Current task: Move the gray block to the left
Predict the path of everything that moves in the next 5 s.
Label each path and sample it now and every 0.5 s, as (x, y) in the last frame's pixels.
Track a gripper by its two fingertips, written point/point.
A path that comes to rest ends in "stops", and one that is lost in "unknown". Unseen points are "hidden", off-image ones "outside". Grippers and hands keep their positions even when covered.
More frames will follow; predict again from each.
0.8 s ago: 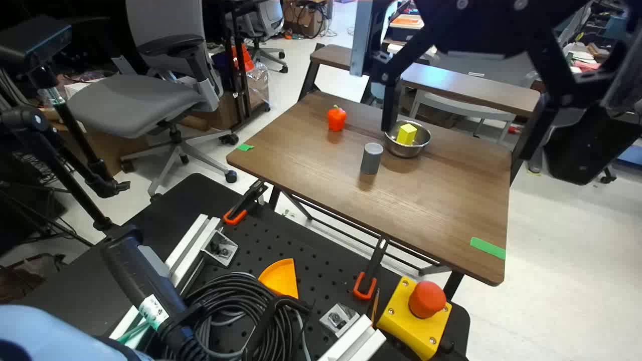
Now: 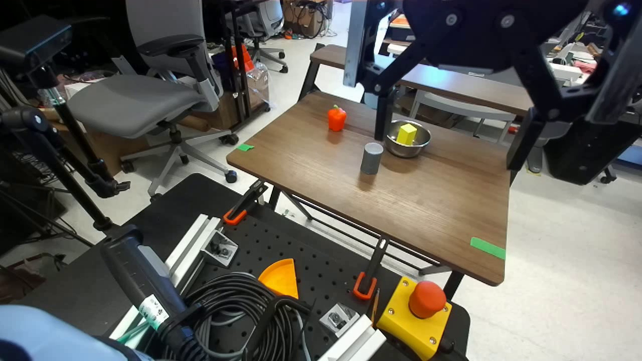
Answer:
gray cylindrical block: (371, 158) (371, 158) (371, 158) (371, 158) (371, 158) (371, 158) (356, 151) (327, 136) (298, 121) (290, 134) (286, 151)
gripper: (514, 162)/(392, 138) (483, 124)/(382, 105) (430, 112)/(366, 97) (417, 135)/(370, 122) (399, 146)/(361, 136) (385, 148)/(350, 140) (385, 160)/(356, 153) (378, 155)/(363, 151) (313, 122)/(298, 120) (286, 137)/(270, 136) (293, 158)/(277, 158)

